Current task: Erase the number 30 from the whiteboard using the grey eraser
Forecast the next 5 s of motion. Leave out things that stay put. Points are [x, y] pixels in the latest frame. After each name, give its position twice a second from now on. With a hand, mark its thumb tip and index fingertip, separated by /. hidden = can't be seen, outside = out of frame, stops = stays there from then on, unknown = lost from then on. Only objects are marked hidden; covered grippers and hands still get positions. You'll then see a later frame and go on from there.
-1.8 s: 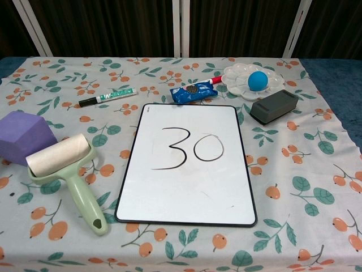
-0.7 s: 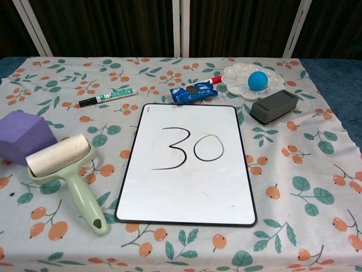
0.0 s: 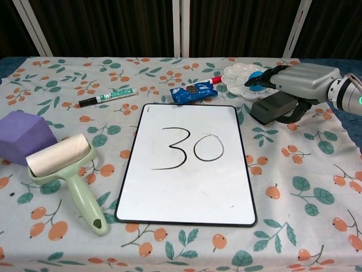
grey eraser: [274, 107] [274, 107] [274, 107] [275, 108] [274, 106] [251, 122] [230, 149] [219, 153] [203, 142] [174, 130] [151, 132]
five-fingered robot hand: [277, 119]/[245, 84] [276, 117]/[251, 94] [276, 116]/[256, 100] [277, 115]/[259, 101] [276, 113]/[258, 98] [258, 129]/[234, 115] [240, 155]/[210, 143] [229, 160]/[200, 147] [211, 149]/[186, 135] [182, 137]/[159, 123] [160, 138]/[137, 124]

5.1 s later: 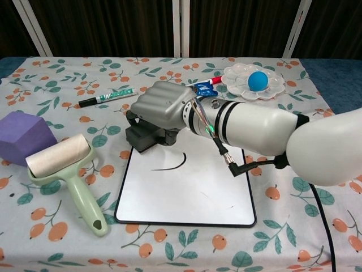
grey eraser: [148, 133] [182, 164] [208, 154] [213, 139] [184, 149] [172, 165] [175, 149] [170, 156] [181, 171] [222, 141] [247, 113]
five-fingered robot hand: [157, 139]/[134, 125] [193, 168]/[164, 156] [218, 160]/[190, 148] [222, 146]/[197, 133] [194, 155]/[168, 142] [183, 171]/[155, 158] [185, 156]/[159, 142] [181, 161]/[154, 148] [194, 176]/[164, 164] [232, 148]/[206, 134] [254, 123]/[230, 105]

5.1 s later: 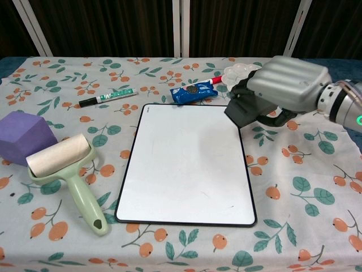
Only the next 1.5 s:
grey eraser: [251, 107] [313, 113] [323, 126] [321, 131]
five-fingered robot hand: [257, 118]/[234, 99] [319, 124]/[295, 106] [337, 139]/[298, 102] outside

